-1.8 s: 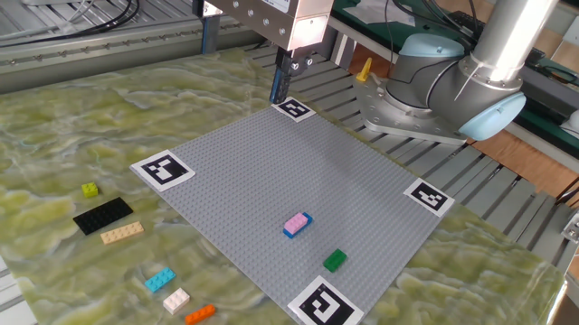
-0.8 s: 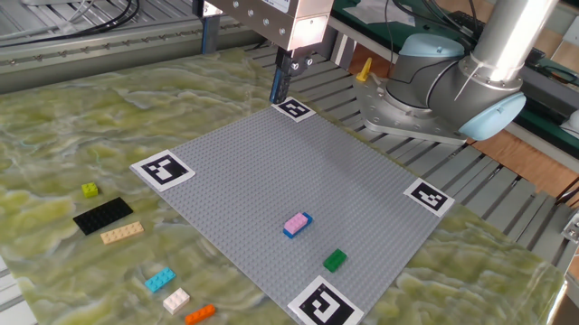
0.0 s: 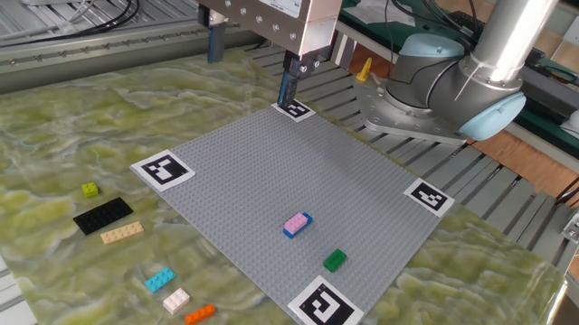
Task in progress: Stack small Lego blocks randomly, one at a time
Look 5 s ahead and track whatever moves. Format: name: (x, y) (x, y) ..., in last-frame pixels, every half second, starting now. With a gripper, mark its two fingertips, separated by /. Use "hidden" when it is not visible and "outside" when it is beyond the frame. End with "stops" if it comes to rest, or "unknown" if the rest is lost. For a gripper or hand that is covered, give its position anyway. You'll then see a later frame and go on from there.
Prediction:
gripper: (247, 85)/(242, 83) (249, 89)/(244, 86) (245, 91)/(240, 88) (245, 94)/(240, 92) (247, 94)/(243, 92) (251, 93)/(246, 91) (258, 94)/(253, 92) (274, 95)/(270, 93) (278, 100)/(274, 98) (283, 96)/(279, 94) (289, 94)/(285, 92)

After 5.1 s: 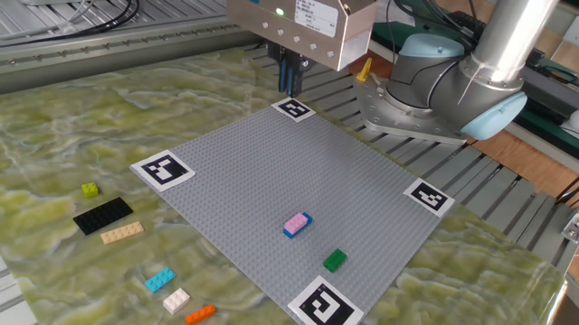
gripper: (289, 94)/(284, 92) (278, 86)/(274, 84) (268, 88)/(263, 85) (245, 123)/(241, 120) (214, 168)/(209, 164) (201, 185)/(196, 182) (197, 197)/(181, 185) (192, 203)/(175, 191) (188, 229)/(172, 216) (197, 240)/(181, 227) (189, 261)/(173, 249)

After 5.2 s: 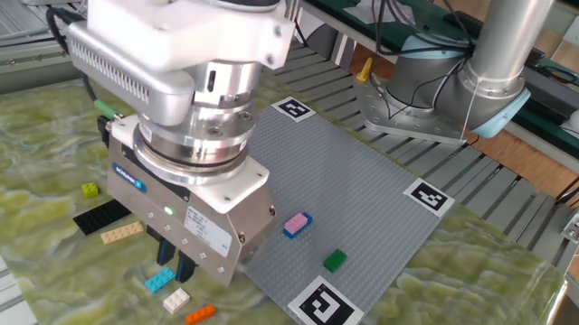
gripper: (180, 277)/(164, 264) (186, 282)/(170, 270) (179, 288)/(164, 276) (170, 296)/(155, 284) (174, 302)/(159, 290) (176, 302)/(162, 290) (176, 303)/(162, 291) (188, 292)/(173, 280) (189, 295)/(175, 284) (178, 305)/(164, 293) (181, 308)/(167, 296)

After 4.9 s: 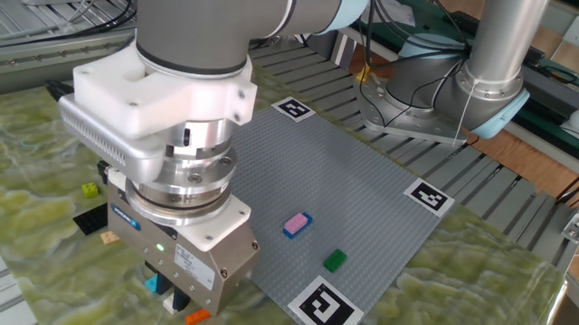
white Lego brick: (176, 301) (176, 301) (176, 301) (176, 301) (176, 301) (176, 301) (174, 299) (169, 288) (157, 267) (164, 259) (172, 256)
gripper: (178, 307)/(164, 295) (183, 309)/(169, 297) (183, 310)/(170, 298) (184, 310)/(171, 298) (183, 310)/(170, 298) (178, 305)/(174, 301) (177, 305)/(173, 301) (174, 296)/(170, 292) (161, 269)/(157, 265) (164, 262)/(160, 258) (175, 259)/(170, 255)

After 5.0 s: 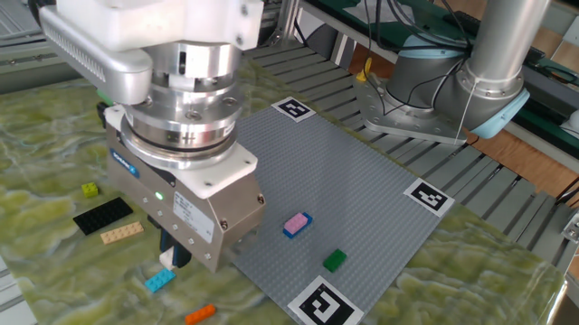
white Lego brick: (172, 256) (175, 262) (182, 257) (209, 239) (222, 240) (225, 242) (226, 238) (259, 225) (271, 222) (274, 223) (285, 214)
gripper: (175, 259)/(171, 255) (178, 264)/(173, 260) (187, 259)/(182, 255) (213, 242)/(209, 239) (224, 245)/(219, 241) (230, 247)/(225, 244) (233, 239)/(229, 236) (265, 228)/(261, 225) (273, 222)/(269, 219) (276, 228)/(272, 225) (286, 220)/(282, 217)

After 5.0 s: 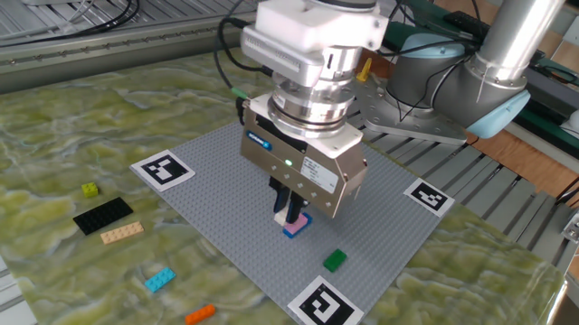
white Lego brick: (285, 214) (293, 217) stops
gripper: (286, 220)/(282, 218) (294, 223)/(290, 220) (297, 222)/(293, 219) stops

